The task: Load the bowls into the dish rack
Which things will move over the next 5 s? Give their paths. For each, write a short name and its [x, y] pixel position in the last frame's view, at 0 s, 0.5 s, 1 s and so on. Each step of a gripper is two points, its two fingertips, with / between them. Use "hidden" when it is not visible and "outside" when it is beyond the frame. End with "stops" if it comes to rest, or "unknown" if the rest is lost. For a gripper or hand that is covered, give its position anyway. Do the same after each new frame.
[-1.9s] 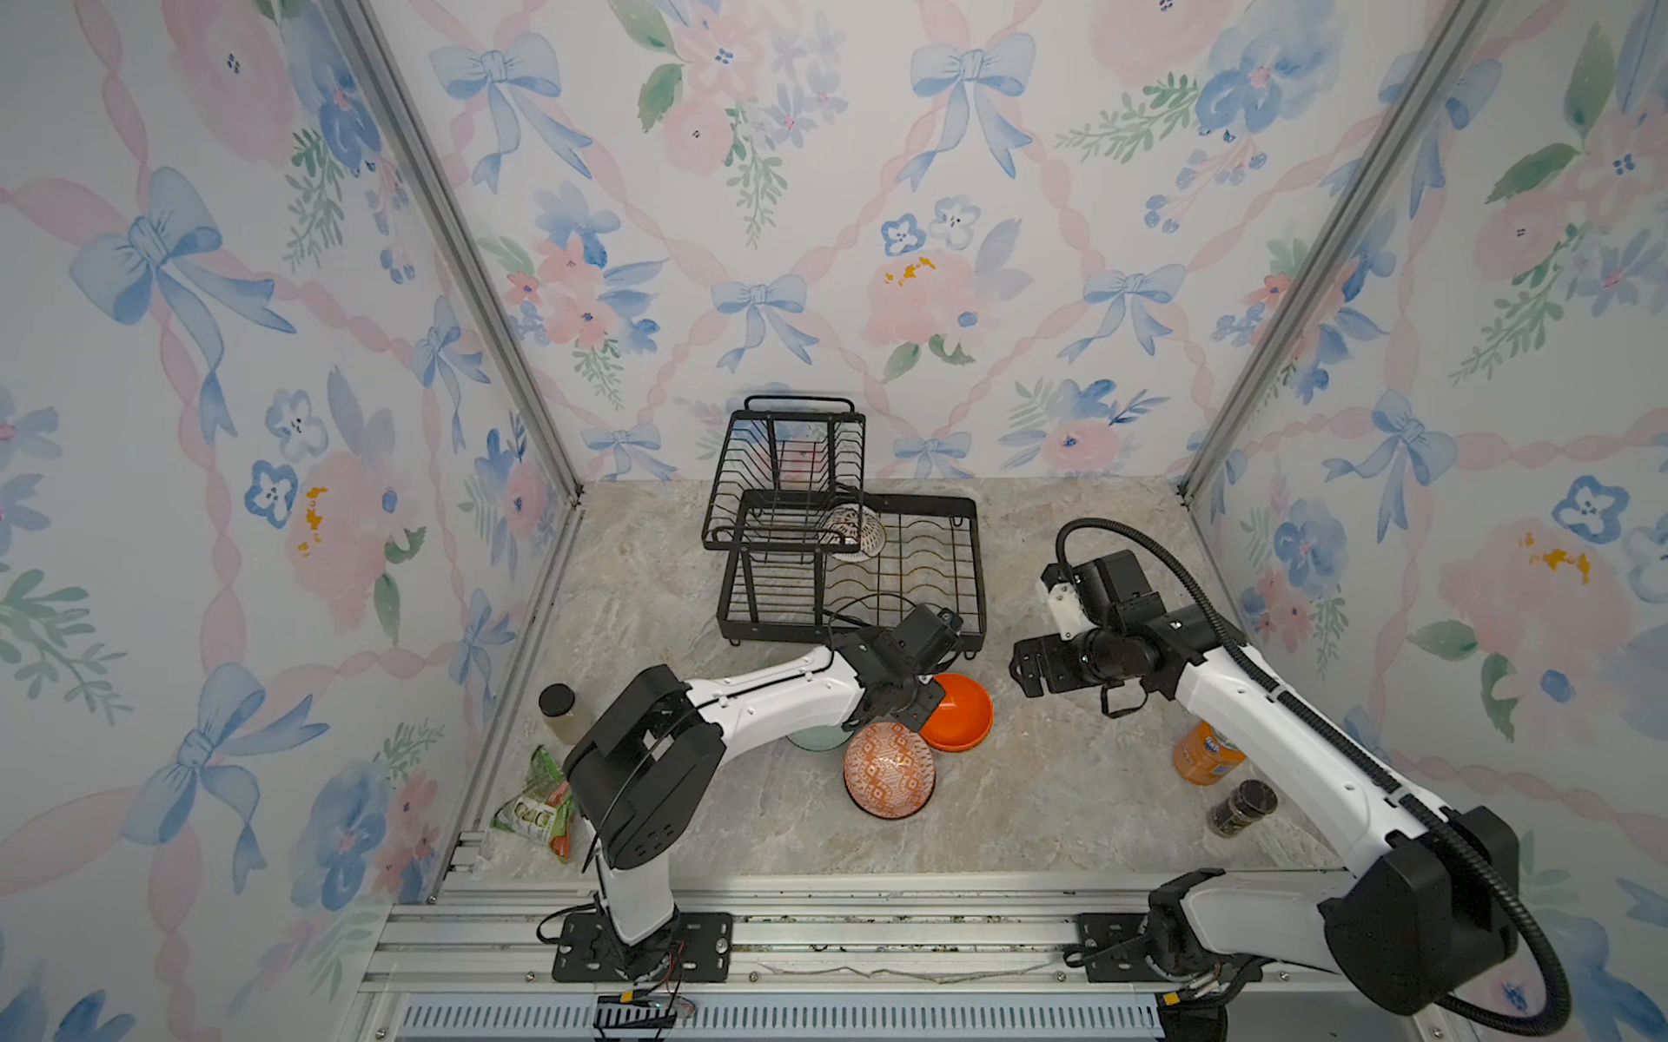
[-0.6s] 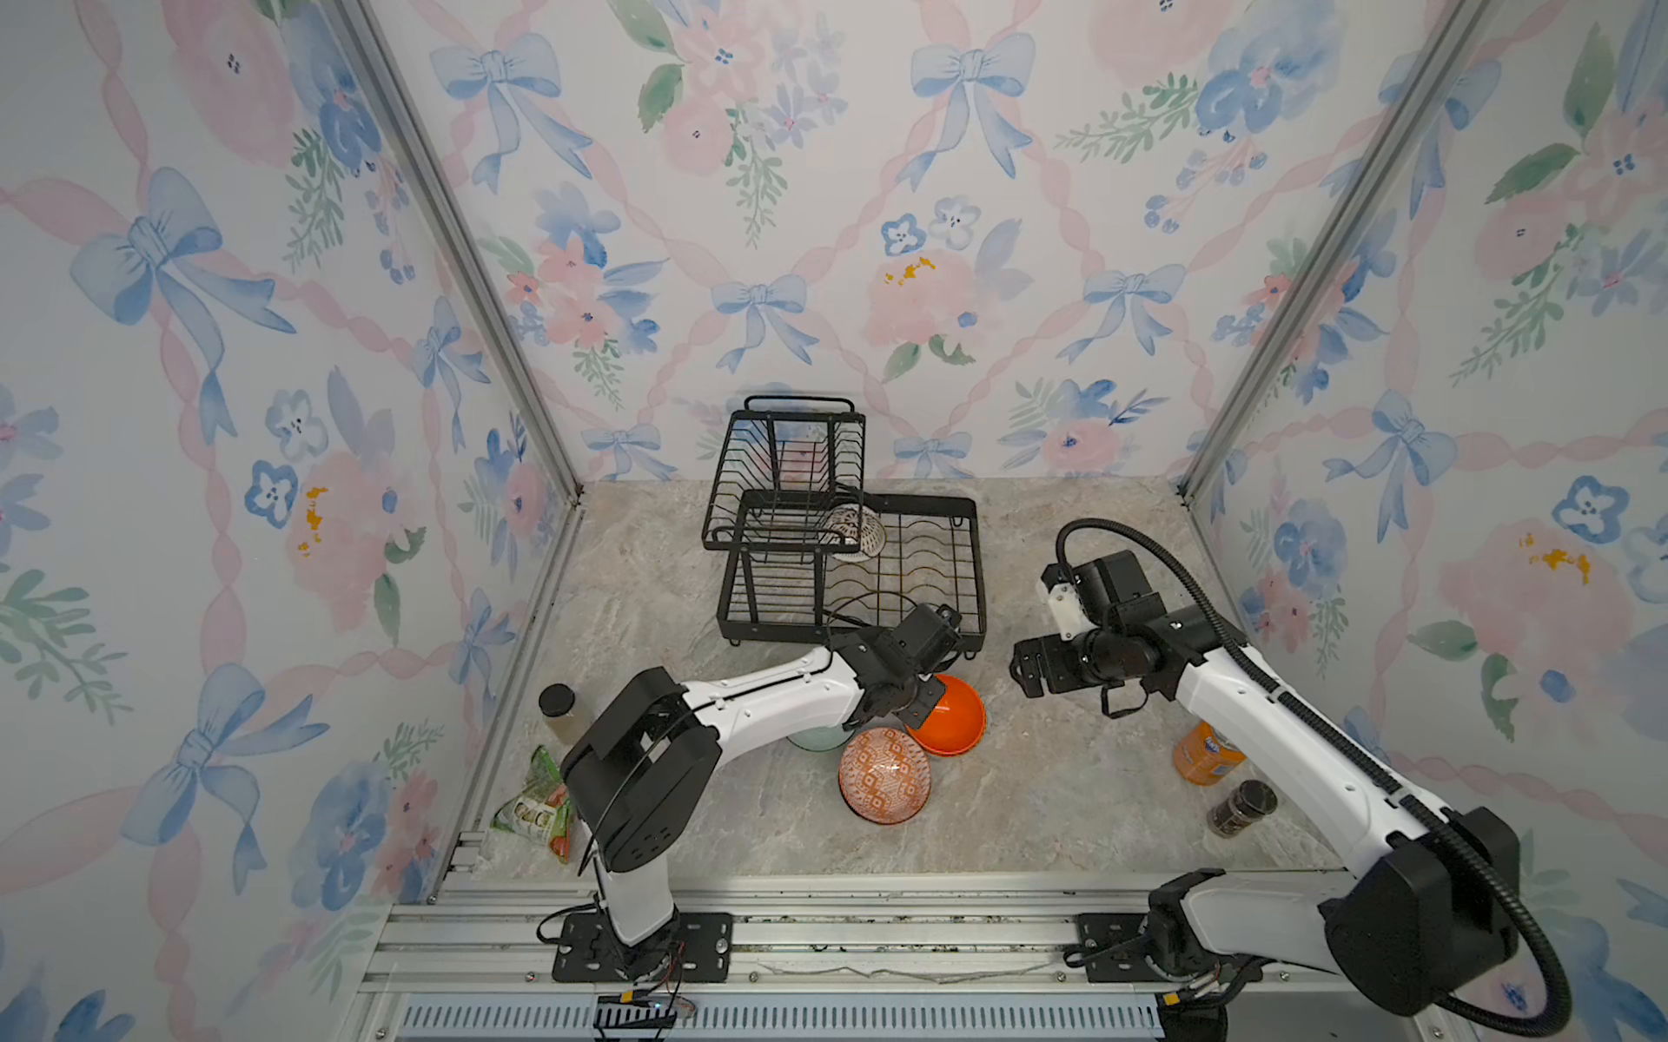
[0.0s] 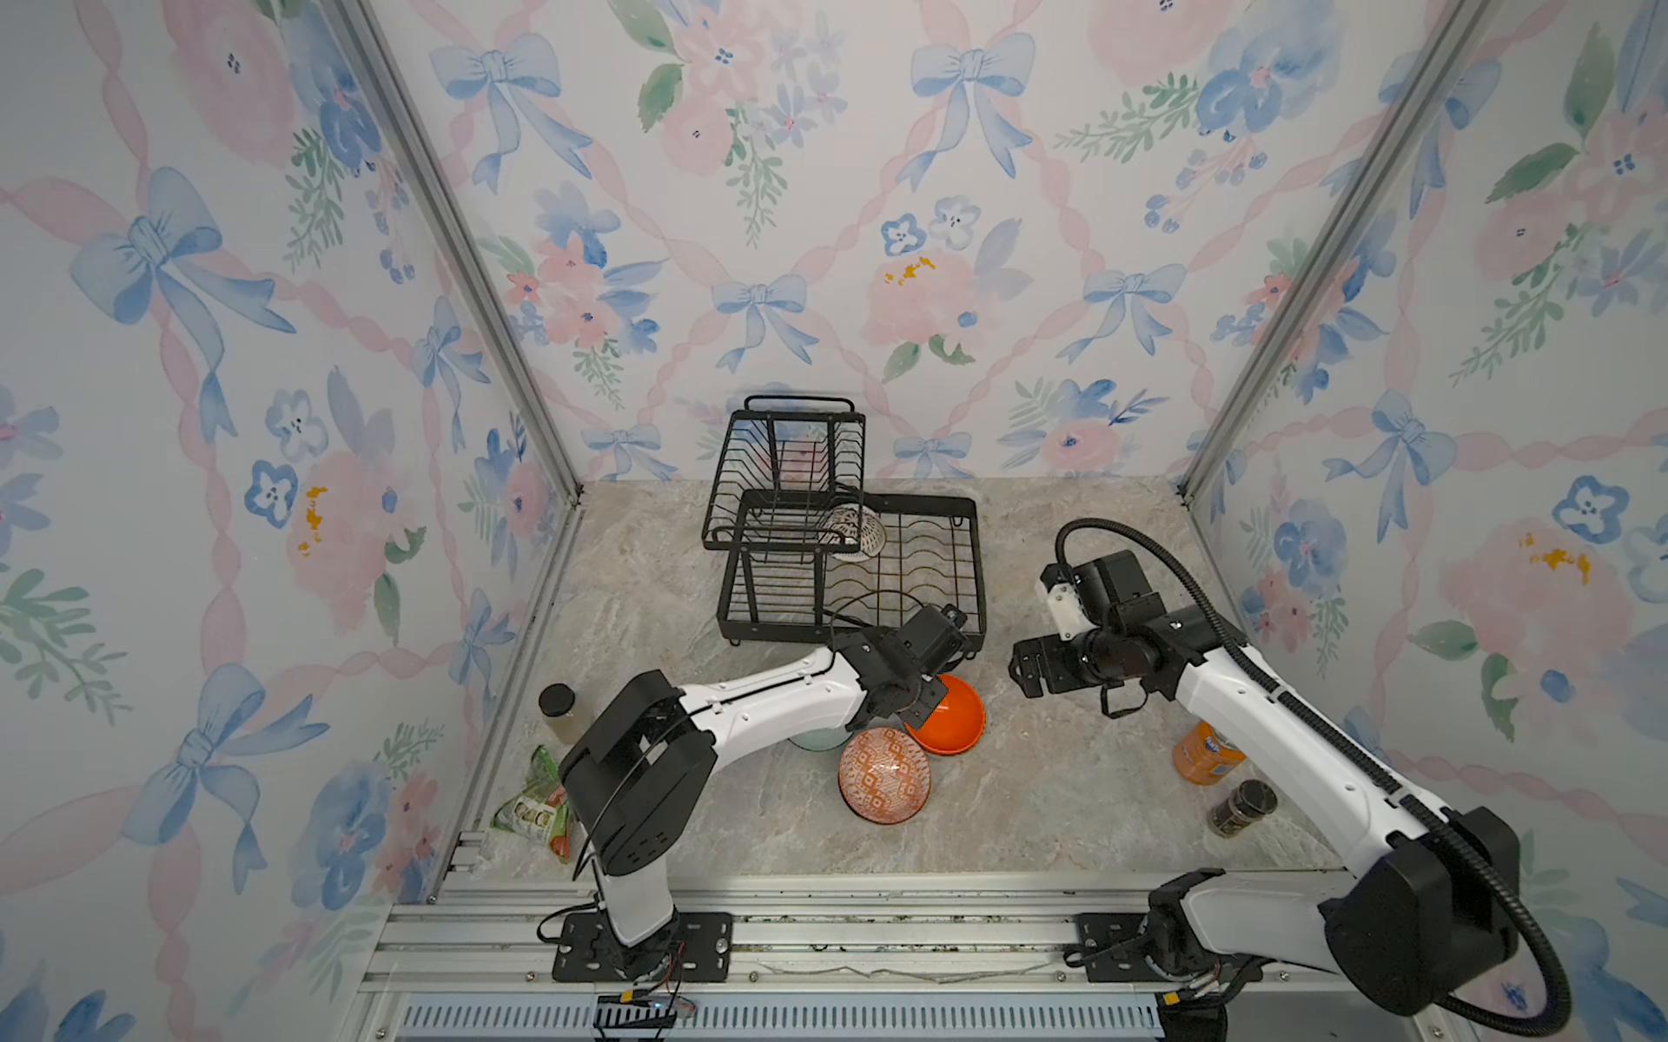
orange bowl: [946, 716] [946, 716] [946, 717] [943, 718] [943, 709] [943, 692] [941, 654] [941, 639] [941, 633] [941, 633] [933, 560]
left gripper: [936, 701]/[920, 722] [936, 703]/[920, 722] [935, 706]/[920, 722] [933, 707]/[920, 720] [931, 699]/[918, 712] [928, 686]/[915, 699] [923, 651]/[910, 662] [923, 639]/[910, 649] [923, 633]/[910, 643] [917, 633]/[894, 667] [858, 649]/[842, 690]
right gripper: [1011, 649]/[1022, 693] [1011, 649]/[1022, 693] [1011, 649]/[1022, 693] [1011, 649]/[1022, 693] [1011, 649]/[1022, 693] [1009, 649]/[1022, 693] [970, 629]/[985, 671] [959, 624]/[972, 653] [959, 625]/[970, 641] [967, 625]/[975, 638] [959, 560]/[970, 573]

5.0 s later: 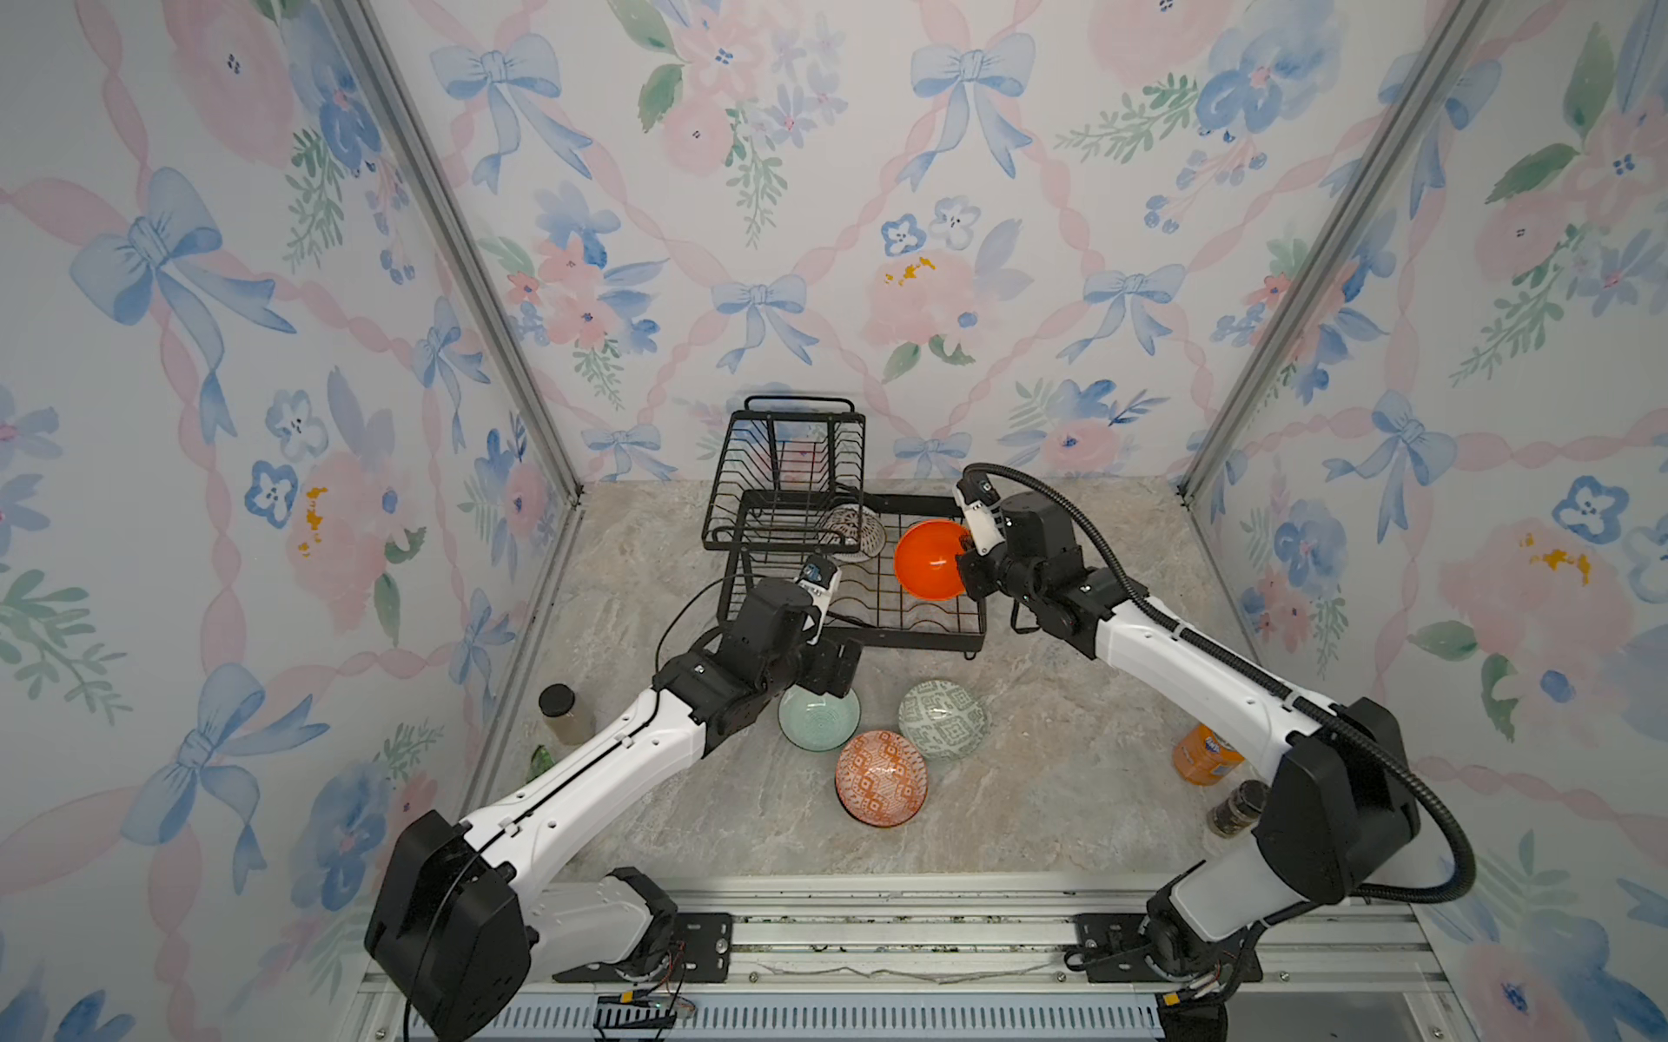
orange bowl: [933, 560] [930, 531] [929, 503] [930, 499] [925, 500] [925, 512] stops
left gripper: [858, 649]/[842, 690] [843, 650]/[828, 693] [829, 650]/[814, 694] [822, 646]/[806, 690] [818, 646]/[803, 690] [818, 646]/[803, 690] [818, 646]/[803, 690] [818, 646]/[803, 690] [818, 646]/[803, 690] [825, 648]/[809, 697] [841, 661]/[823, 713]
right gripper: [959, 560]/[970, 573] [946, 529]/[956, 542] [936, 501]/[943, 514] [933, 495]/[939, 509] [928, 495]/[930, 511] [930, 504]/[930, 520] [935, 503]/[930, 523] [947, 483]/[925, 528] [972, 460]/[935, 525] [975, 479]/[953, 532] [979, 560]/[984, 605]

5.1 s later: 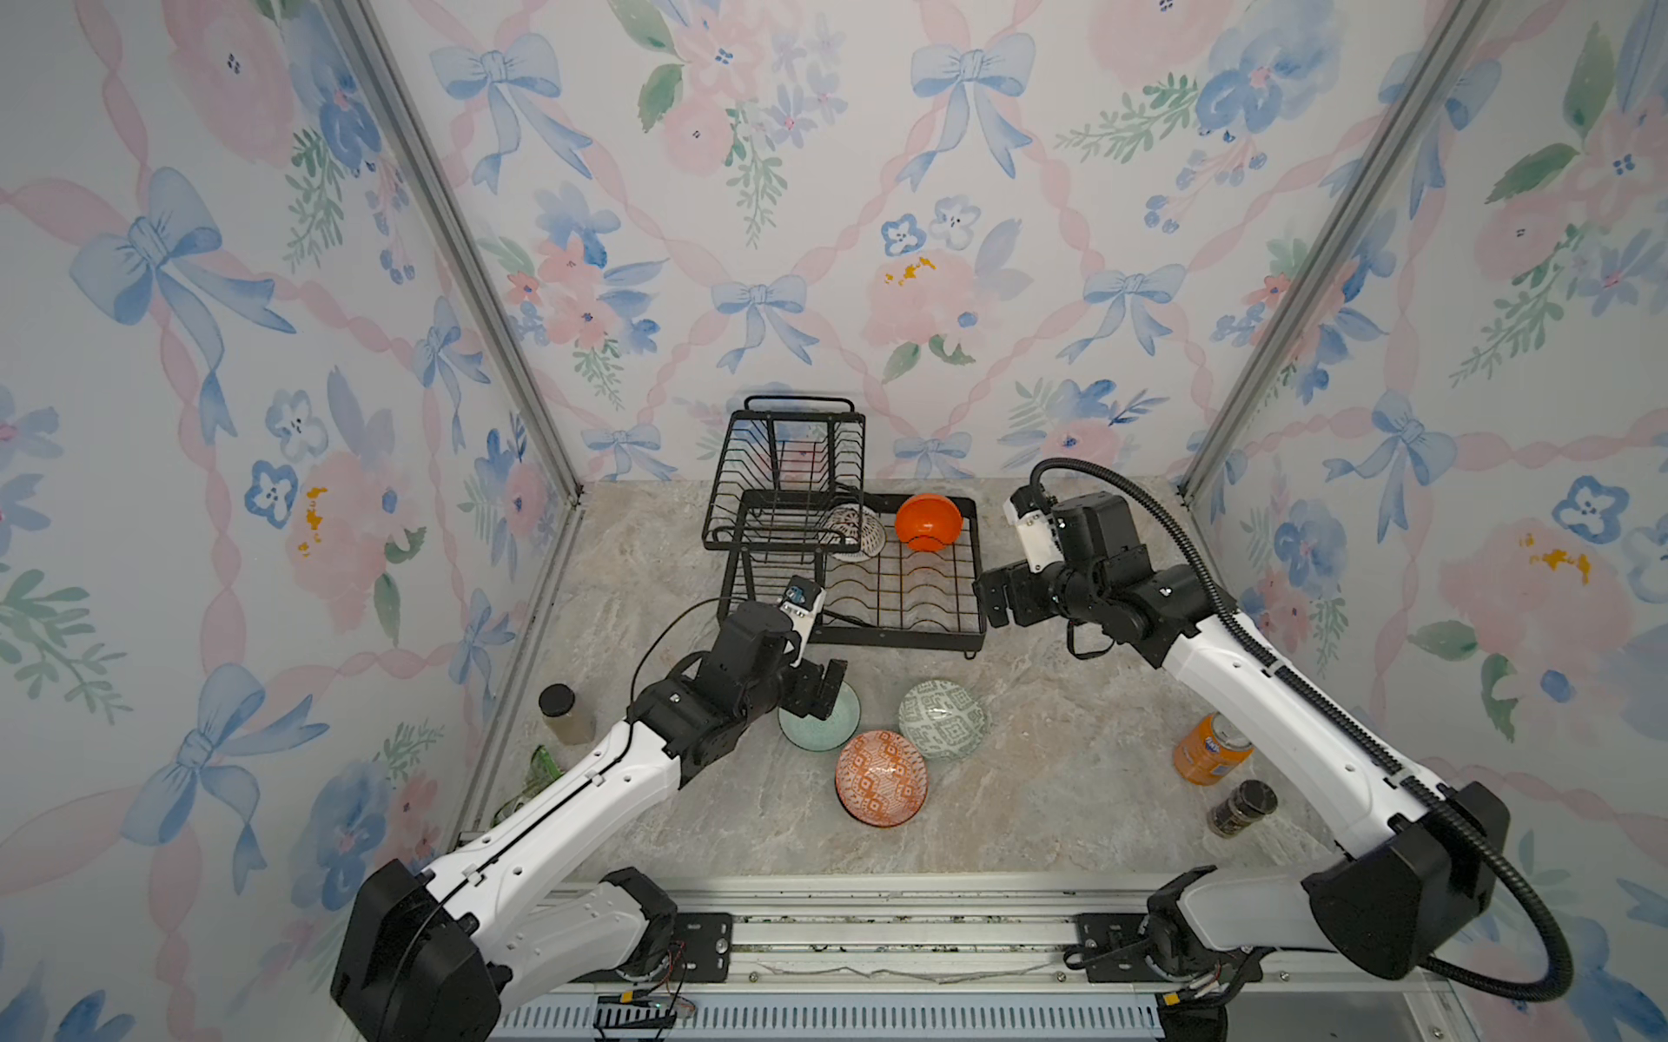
red patterned bowl: [881, 776] [881, 776] [881, 776] [881, 776] [881, 776] [881, 776] [881, 774] [881, 761] [881, 716] [882, 672] [893, 623]
left gripper: [844, 664]/[826, 716] [860, 685]/[839, 734] [866, 697]/[845, 745] [869, 718]/[849, 761] [864, 741]/[843, 778] [863, 750]/[844, 779] [863, 750]/[844, 774] [860, 740]/[842, 766] [861, 703]/[843, 727] [863, 667]/[845, 688] [870, 630]/[857, 646]
right gripper: [980, 578]/[990, 623] [974, 625]/[988, 669] [966, 631]/[982, 673] [962, 633]/[980, 675] [962, 633]/[980, 675] [962, 633]/[980, 675] [962, 633]/[980, 675] [959, 636]/[980, 677] [960, 629]/[980, 672] [961, 621]/[979, 665] [944, 601]/[973, 640]

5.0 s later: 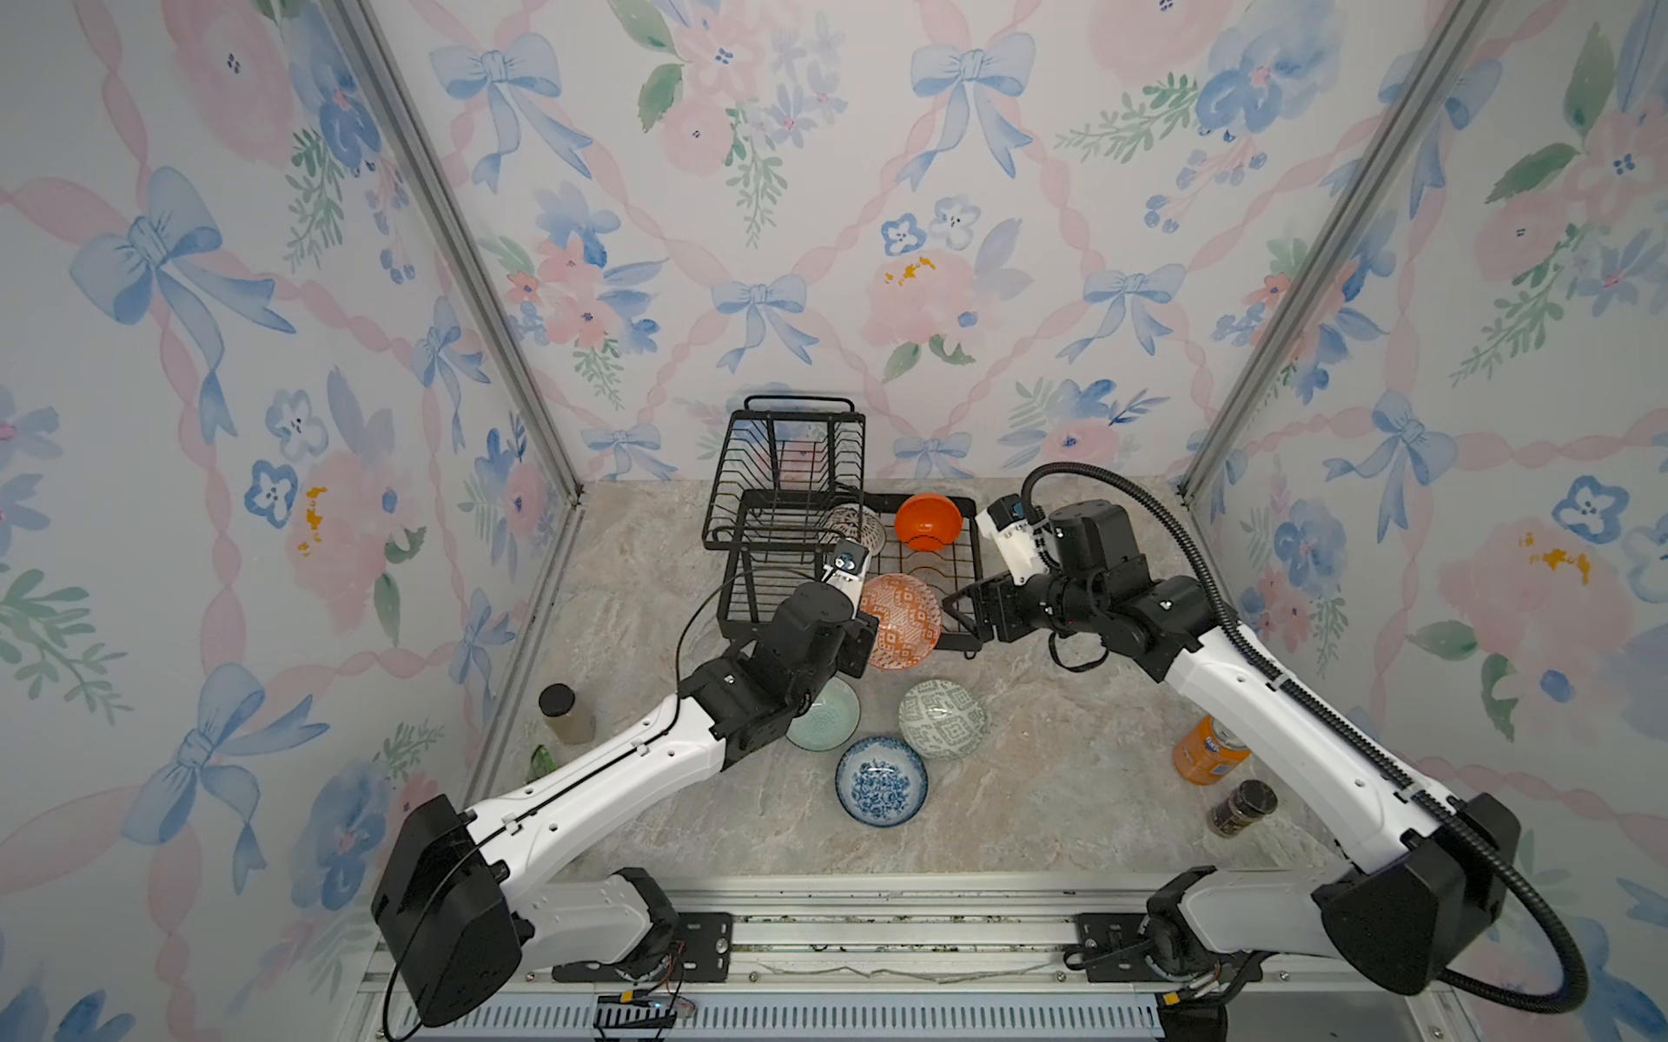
red patterned bowl: [894, 620] [907, 607] [910, 599] [910, 602] [915, 601] [906, 582] [889, 556] [880, 542] [873, 543] [865, 546] [858, 545]
left gripper: [871, 628]/[858, 643] [884, 617]/[871, 633] [888, 609]/[872, 630] [875, 602]/[861, 640] [857, 616]/[843, 662] [844, 628]/[829, 672] [831, 632]/[817, 676] stops
right gripper: [943, 599]/[972, 638] [928, 597]/[951, 630] [928, 593]/[947, 616] [930, 593]/[946, 610] [937, 587]/[951, 604] [927, 574]/[939, 590] [906, 560]/[917, 574] [894, 551]/[904, 564] [886, 553]/[896, 566] [878, 555]/[888, 568] [872, 552]/[882, 564]

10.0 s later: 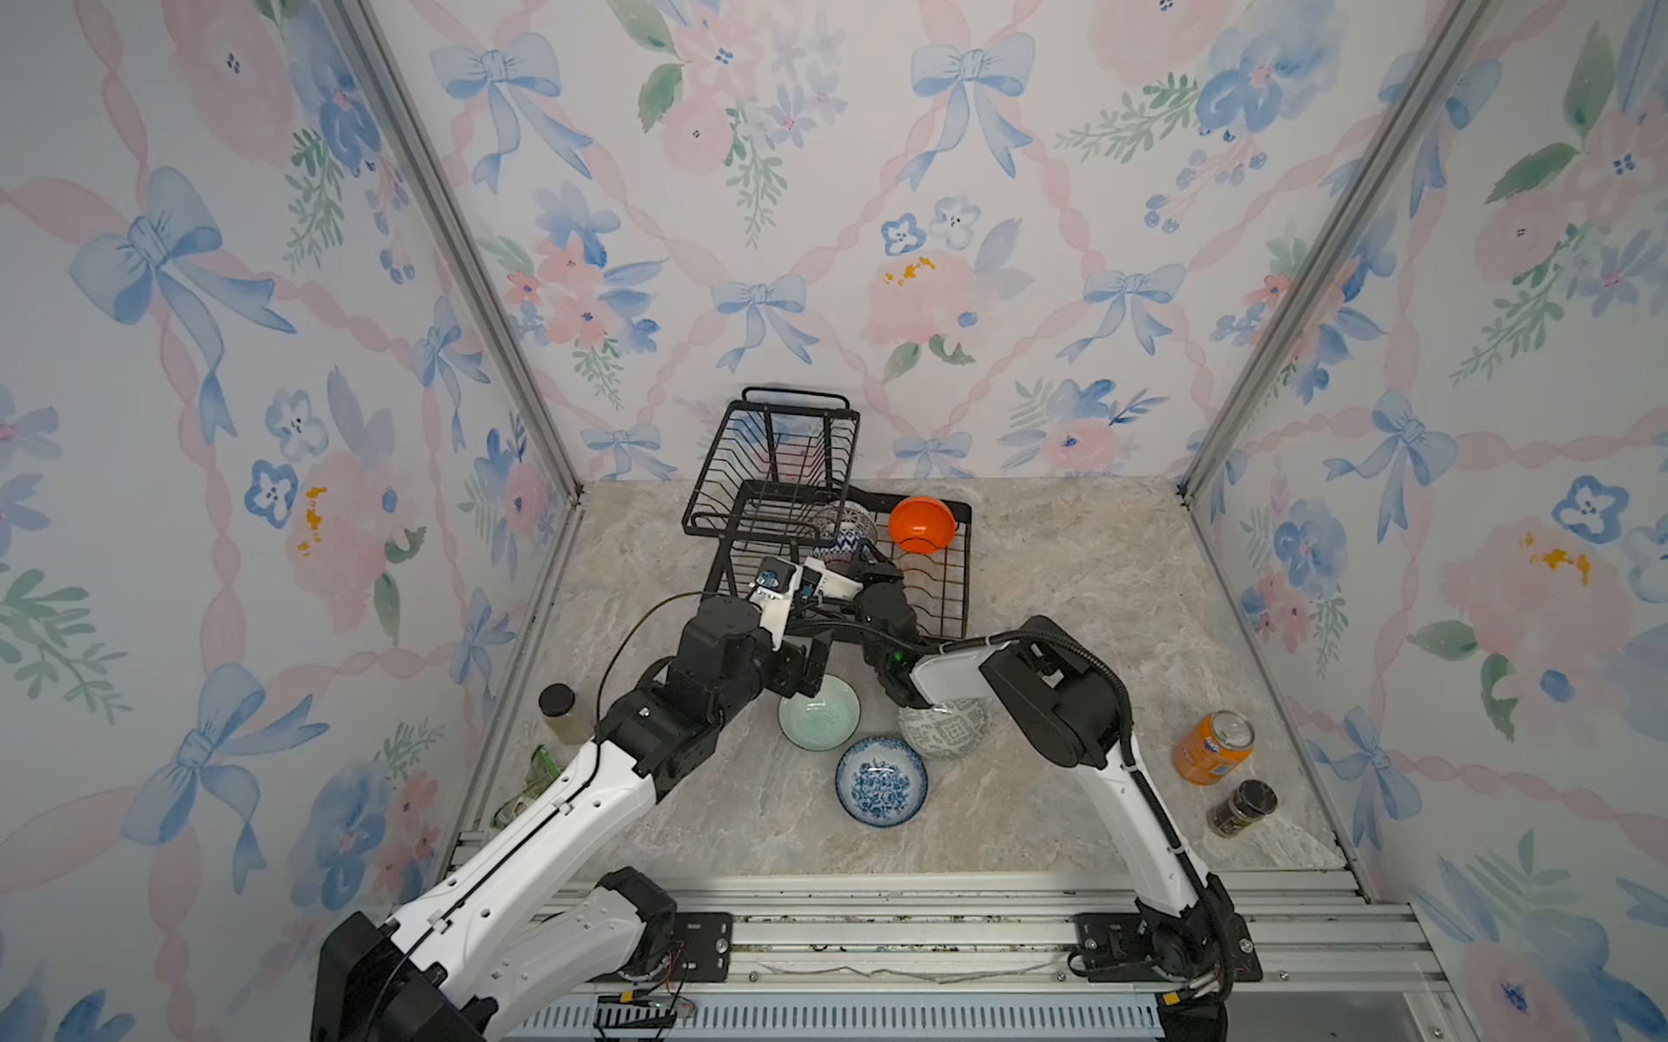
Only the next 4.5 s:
left gripper: [831, 643]/[816, 693] [829, 646]/[816, 696] [827, 645]/[812, 694] [825, 645]/[811, 695] [826, 656]/[813, 709] [812, 679]/[805, 728] [798, 701]/[797, 746] [800, 706]/[800, 745] [796, 708]/[791, 736] [793, 709]/[785, 733]
right gripper: [847, 565]/[876, 555] [839, 565]/[876, 544] [870, 578]/[923, 531] [909, 594]/[954, 575] [946, 633]/[967, 675] [944, 658]/[969, 697] [941, 683]/[972, 720] stops

